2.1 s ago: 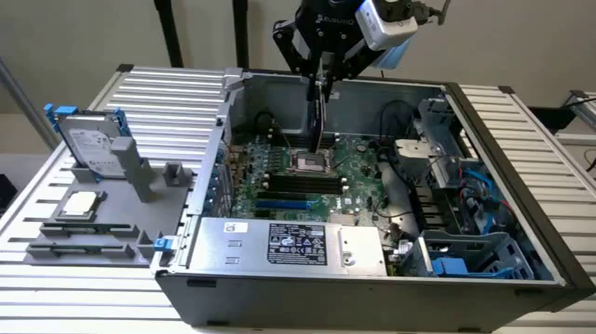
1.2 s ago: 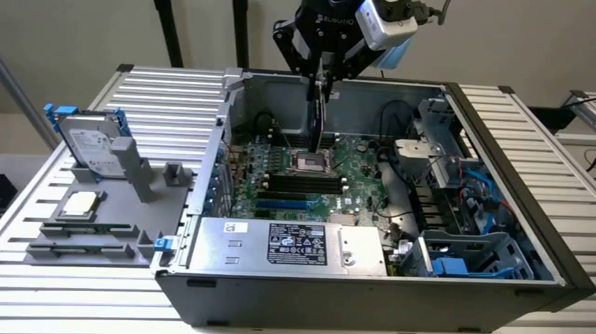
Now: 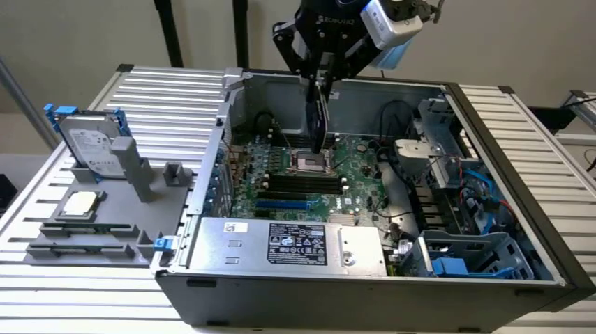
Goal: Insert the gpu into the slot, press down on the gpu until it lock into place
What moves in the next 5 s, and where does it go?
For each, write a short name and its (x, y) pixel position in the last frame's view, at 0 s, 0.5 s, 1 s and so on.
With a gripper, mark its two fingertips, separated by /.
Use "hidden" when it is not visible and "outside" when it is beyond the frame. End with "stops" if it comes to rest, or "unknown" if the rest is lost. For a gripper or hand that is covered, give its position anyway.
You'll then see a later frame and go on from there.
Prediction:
gripper: (321, 97)/(310, 97) (320, 97)/(309, 98) (319, 98)/(309, 98) (319, 98)/(308, 99) (318, 98)/(308, 100) (317, 99)/(307, 102) (316, 100)/(307, 103) (315, 101)/(307, 105) stops

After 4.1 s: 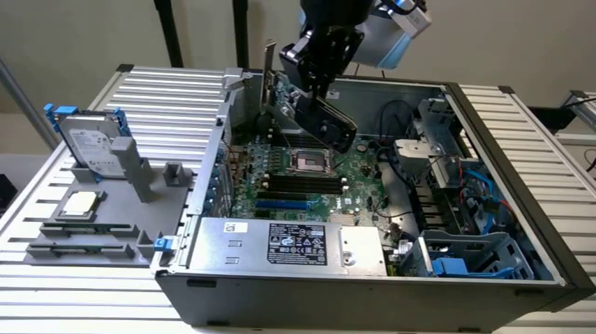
graphics card: (309, 108) (309, 108) (308, 109) (308, 110) (307, 110) (307, 111) (307, 111) (307, 111) (307, 113) (308, 119) (308, 125)
gripper: (314, 102)/(307, 106) (314, 103)/(307, 108) (313, 104)/(308, 109) (313, 105)/(308, 110) (313, 104)/(309, 110) (313, 104)/(310, 110) (312, 103)/(310, 109) (312, 102)/(311, 109) (313, 102)/(313, 109) (314, 102)/(314, 110) (313, 111)/(314, 118)

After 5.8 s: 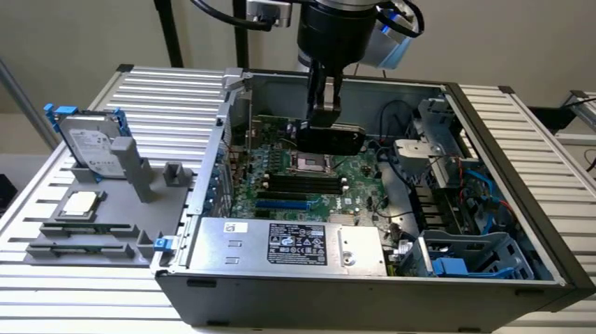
graphics card: (307, 135) (305, 141) (303, 148) (302, 154) (302, 154) (302, 154) (302, 154) (302, 154) (300, 155) (296, 157) (288, 161)
gripper: (312, 125)/(313, 133) (311, 131)/(311, 139) (309, 139)/(309, 147) (308, 145)/(308, 153) (308, 145)/(308, 153) (308, 145)/(308, 153) (308, 145)/(308, 153) (308, 145)/(308, 153) (308, 145)/(308, 153) (302, 148)/(302, 156) (292, 152)/(292, 160)

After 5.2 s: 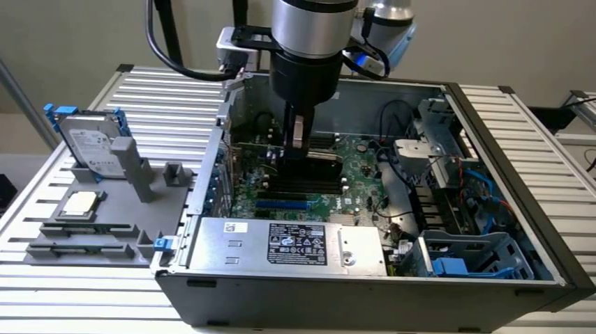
graphics card: (285, 162) (284, 166) (284, 169) (283, 173) (282, 176) (280, 179) (279, 182) stops
gripper: (292, 153)/(292, 161) (292, 156)/(292, 164) (292, 160)/(292, 168) (292, 164)/(291, 172) (290, 168)/(290, 176) (290, 172)/(289, 180) (289, 174)/(289, 182) stops

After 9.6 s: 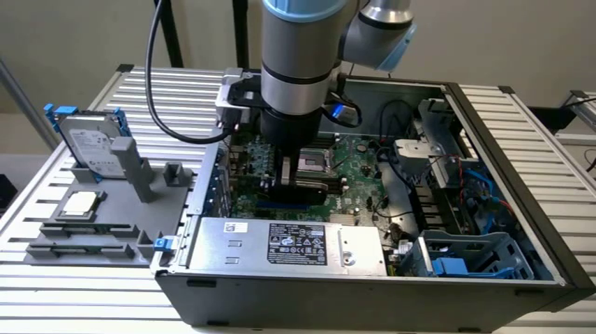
gripper: (284, 181)/(283, 189) (283, 182)/(283, 189) (283, 182)/(283, 190) (283, 183)/(283, 191) (283, 183)/(282, 191) (283, 184)/(282, 192) (282, 185)/(282, 193) (282, 185)/(282, 193) (282, 183)/(282, 194) (282, 174)/(282, 186) (283, 166)/(282, 178)

